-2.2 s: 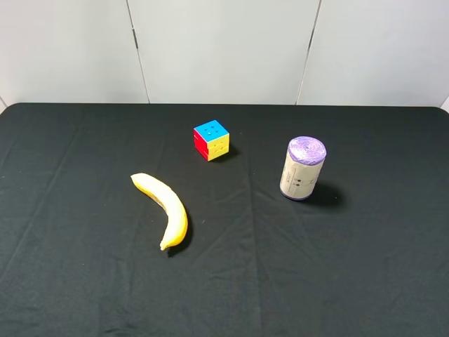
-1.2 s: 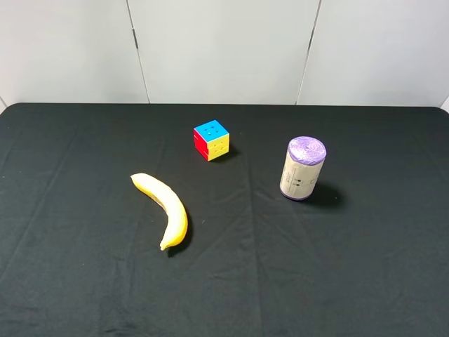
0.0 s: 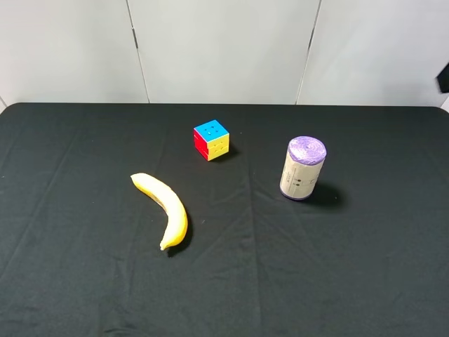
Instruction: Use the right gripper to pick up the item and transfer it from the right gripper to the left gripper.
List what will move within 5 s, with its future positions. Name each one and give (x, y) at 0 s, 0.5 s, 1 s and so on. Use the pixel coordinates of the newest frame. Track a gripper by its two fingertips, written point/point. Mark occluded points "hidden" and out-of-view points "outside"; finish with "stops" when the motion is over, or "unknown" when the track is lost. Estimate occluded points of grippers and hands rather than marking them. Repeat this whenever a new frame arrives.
purple bag roll with beige label: (303, 168) (303, 168) (303, 168) (303, 168) (303, 168) (303, 168) (303, 168) (303, 168) (303, 168) (301, 141) (301, 106)
right gripper: (440, 90)/(448, 77) (373, 124)/(433, 107) (332, 123)/(388, 107) (307, 133)/(359, 121) (296, 145)/(345, 133) (287, 156)/(334, 145) (281, 166)/(328, 155) (283, 169)/(323, 159) (290, 168)/(320, 160) (288, 141)/(320, 132) (288, 103)/(323, 96)

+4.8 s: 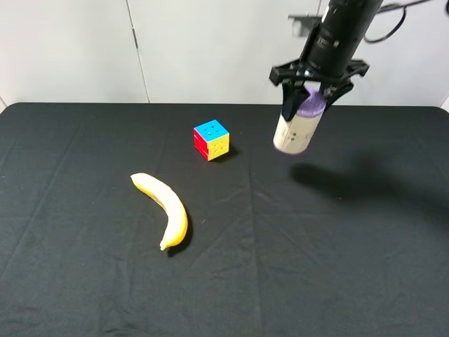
purple bag roll with beige label: (300, 121) (303, 87) (315, 52) (323, 82) (307, 127) (299, 136) (293, 135) (288, 133) (285, 124) (281, 115) (279, 108)
right gripper: (287, 119)/(321, 111) (290, 81)/(328, 76) (302, 42)/(346, 40) (315, 79)/(353, 70) (307, 129)/(330, 111) (302, 140)/(321, 119) (297, 138)/(316, 118) (293, 136)/(311, 116) (287, 125)/(307, 107) (281, 115)/(304, 99) (278, 109)/(301, 94)
left gripper: outside outside outside outside outside outside outside outside outside (58, 194)/(15, 132) (122, 174)/(87, 110)

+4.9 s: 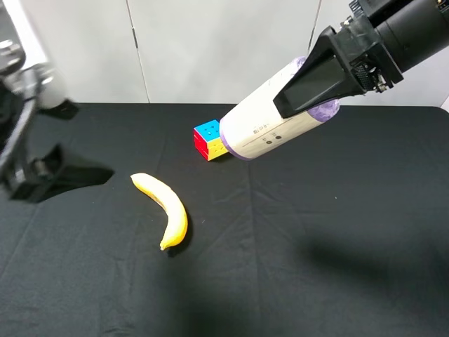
purple bag roll with beige label: (279, 109) (275, 102) (270, 95) (268, 92) (266, 90) (264, 88) (266, 88) (271, 94) (273, 98) stops
right gripper: (279, 110)/(302, 95) (274, 101)/(297, 89) (268, 93)/(293, 84) (265, 88)/(291, 81) (264, 86)/(290, 79) (260, 84)/(287, 78) (262, 85)/(290, 79) (257, 82)/(298, 85) (255, 64)/(302, 73) outside outside
left gripper: (112, 175)/(76, 111) (175, 173)/(147, 103) (209, 170)/(185, 97) (238, 158)/(214, 83) (250, 148)/(226, 73) (251, 145)/(227, 72) (251, 139)/(231, 80) (253, 138)/(235, 88) stops

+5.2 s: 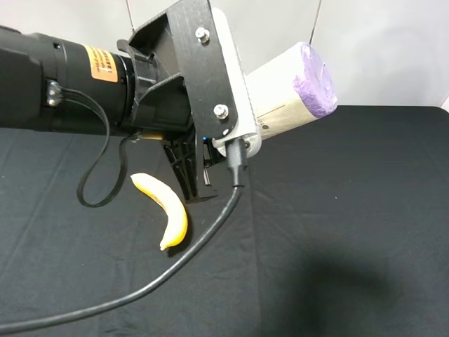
purple bag roll with beige label: (274, 98) (274, 98) (274, 98) (273, 99) (273, 98) (273, 98) (256, 91) (212, 72) (153, 63) (104, 77) (76, 96)
left gripper: (254, 141)/(236, 91) (254, 141)/(236, 91) (254, 141)/(236, 91) (254, 142)/(236, 91) (254, 142)/(236, 91) (254, 142)/(236, 91) (240, 134)/(219, 87) (205, 116)/(179, 76) (153, 102)/(123, 70) (111, 108)/(80, 81) (88, 119)/(56, 97)

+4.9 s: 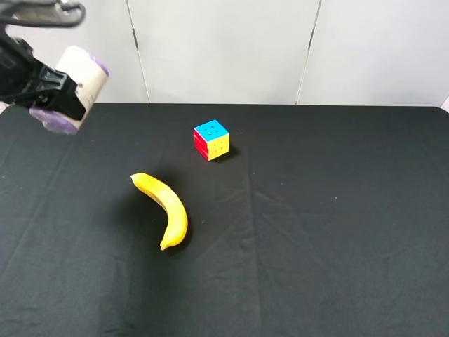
purple bag roll with beige label: (70, 90) (96, 114) (109, 128) (109, 126) (112, 134) (118, 143) stops
left gripper: (82, 115)/(50, 91) (105, 133)/(77, 115) (116, 145)/(91, 130) (117, 143)/(90, 128) (120, 147)/(89, 134) (126, 148)/(83, 138) (127, 148)/(81, 139) (126, 147)/(80, 138) (100, 108)/(53, 97) (65, 56)/(16, 43) outside

